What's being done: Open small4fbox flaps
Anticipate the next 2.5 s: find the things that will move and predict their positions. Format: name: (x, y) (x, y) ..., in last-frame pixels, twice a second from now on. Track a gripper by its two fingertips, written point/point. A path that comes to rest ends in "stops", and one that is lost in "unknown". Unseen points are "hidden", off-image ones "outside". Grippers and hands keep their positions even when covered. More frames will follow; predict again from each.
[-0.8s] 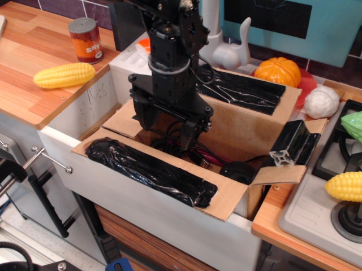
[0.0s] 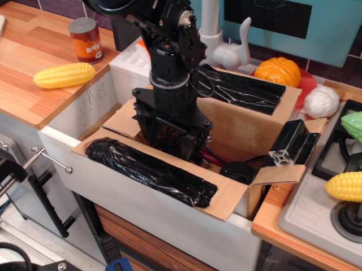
black robot gripper: (150, 144)/(186, 163) (149, 153)/(182, 172) (143, 142)/(175, 162) (129, 125)/(159, 150) (89, 110)/(117, 139) (75, 100)/(101, 128)

